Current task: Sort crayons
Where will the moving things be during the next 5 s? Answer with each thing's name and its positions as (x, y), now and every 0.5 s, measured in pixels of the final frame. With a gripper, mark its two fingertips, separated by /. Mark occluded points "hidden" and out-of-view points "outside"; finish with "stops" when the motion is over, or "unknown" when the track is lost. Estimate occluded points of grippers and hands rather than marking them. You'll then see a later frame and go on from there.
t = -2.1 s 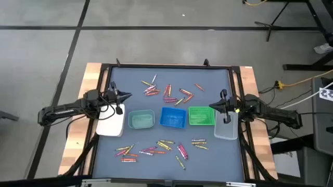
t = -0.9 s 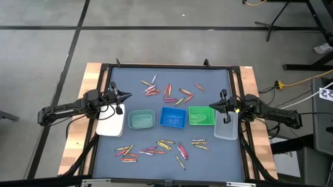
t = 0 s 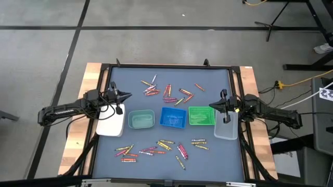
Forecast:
robot's right gripper: (209, 105)/(209, 105) (210, 101)/(210, 101) (213, 93)/(214, 88) (211, 87)/(213, 83) (208, 79)/(213, 76) (204, 81)/(208, 78) (202, 87)/(206, 85) (200, 90)/(204, 87) stops

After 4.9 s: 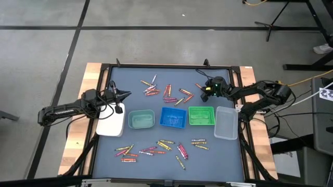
orange crayon: (200, 87) (199, 86) (200, 90) (206, 90) (216, 97) (226, 106) (229, 110) (225, 117) (221, 124) (217, 130) (217, 130)
robot's left gripper: (131, 92)/(132, 93) (131, 92)/(132, 93) (131, 92)/(132, 93) (131, 92)/(132, 93) (131, 92)/(132, 93) (131, 92)/(132, 93) (131, 92)/(132, 93) (131, 92)/(132, 93) (130, 92)/(130, 93) (130, 83)/(132, 87) (150, 78)/(151, 82)
robot's right gripper: (202, 89)/(202, 89) (200, 87)/(200, 87) (201, 91)/(201, 90) (209, 93)/(209, 93) (225, 97)/(226, 96) (231, 108)/(231, 108) (232, 112)/(232, 112) (231, 111)/(233, 110) (221, 100)/(222, 98) (210, 89)/(211, 86) (206, 89)/(207, 87)

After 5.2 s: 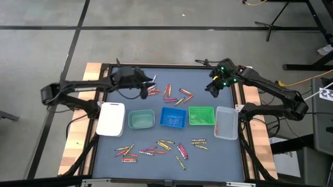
orange crayon: (154, 90) (154, 90) (154, 90) (154, 90) (154, 90) (154, 91) (155, 92) (160, 91) (171, 84) (182, 77) (183, 76)
robot's left gripper: (155, 81)/(156, 84) (156, 89)/(157, 92) (155, 93)/(156, 96) (154, 93)/(155, 96) (152, 94)/(153, 97) (153, 95)/(153, 97) (153, 96)/(153, 96) (160, 92)/(160, 92) (173, 84)/(173, 84) (184, 76)/(184, 76) (185, 76)/(185, 77)
robot's right gripper: (205, 90)/(207, 87) (205, 90)/(207, 87) (205, 90)/(207, 87) (205, 90)/(207, 87) (205, 90)/(207, 87) (205, 90)/(207, 87) (205, 89)/(206, 87) (204, 89)/(206, 86) (197, 78)/(199, 75) (190, 78)/(190, 74) (183, 78)/(183, 74)

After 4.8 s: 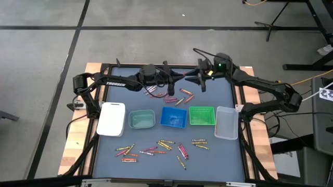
orange crayon: (183, 76) (183, 77) (184, 78) (185, 79) (185, 80) (185, 80) (193, 88) (209, 103) (218, 114) (221, 113) (217, 125)
robot's left gripper: (185, 76)/(185, 76) (185, 77)/(185, 77) (185, 78)/(185, 78) (186, 79)/(186, 79) (187, 80)/(187, 80) (186, 80)/(187, 80) (185, 82)/(186, 85) (181, 87)/(182, 91) (181, 87)/(182, 91) (180, 88)/(181, 92) (175, 89)/(176, 93)
robot's right gripper: (184, 79)/(184, 75) (183, 79)/(184, 75) (185, 81)/(186, 78) (184, 84)/(184, 81) (184, 83)/(184, 79) (184, 81)/(184, 81) (188, 88)/(188, 87) (213, 111)/(213, 110) (224, 121)/(225, 120) (228, 122)/(229, 120) (227, 119)/(229, 115)

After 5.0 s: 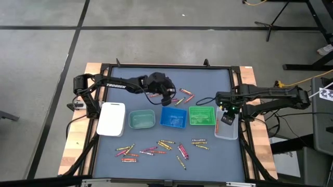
orange crayon: (157, 95) (157, 95) (157, 95) (157, 95) (157, 95) (161, 93) (169, 89) (177, 85) (183, 87) (185, 89) (186, 90)
robot's left gripper: (175, 89)/(176, 93) (161, 91)/(162, 94) (154, 94)/(155, 97) (153, 94)/(154, 98) (154, 96)/(154, 96) (154, 96)/(154, 96) (162, 90)/(162, 90) (179, 83)/(179, 83) (183, 88)/(183, 89) (184, 91)/(184, 91) (184, 92)/(185, 92)
robot's right gripper: (227, 119)/(229, 115) (225, 119)/(227, 115) (216, 118)/(218, 114) (204, 114)/(205, 110) (200, 112)/(200, 107) (199, 109)/(200, 105) (197, 104)/(199, 100) (188, 93)/(191, 88) (186, 88)/(189, 84) (186, 88)/(189, 84) (185, 89)/(187, 85)

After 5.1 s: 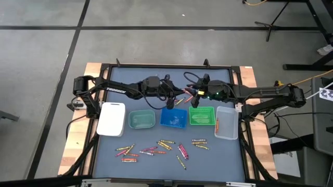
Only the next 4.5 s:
orange crayon: (186, 90) (186, 90) (190, 93) (204, 102) (216, 108) (219, 110) (222, 118) (221, 123) stops
robot's left gripper: (184, 92)/(184, 92) (184, 91)/(184, 91) (182, 94)/(182, 94) (178, 90)/(178, 90) (176, 86)/(176, 86) (175, 84)/(176, 86) (171, 75)/(173, 79) (156, 78)/(158, 80) (151, 84)/(152, 86) (148, 88)/(149, 90)
robot's right gripper: (185, 88)/(187, 86) (186, 88)/(186, 87) (188, 92)/(189, 91) (205, 106)/(206, 105) (222, 112)/(222, 111) (222, 113)/(223, 112) (221, 108)/(223, 105) (217, 104)/(219, 101) stops

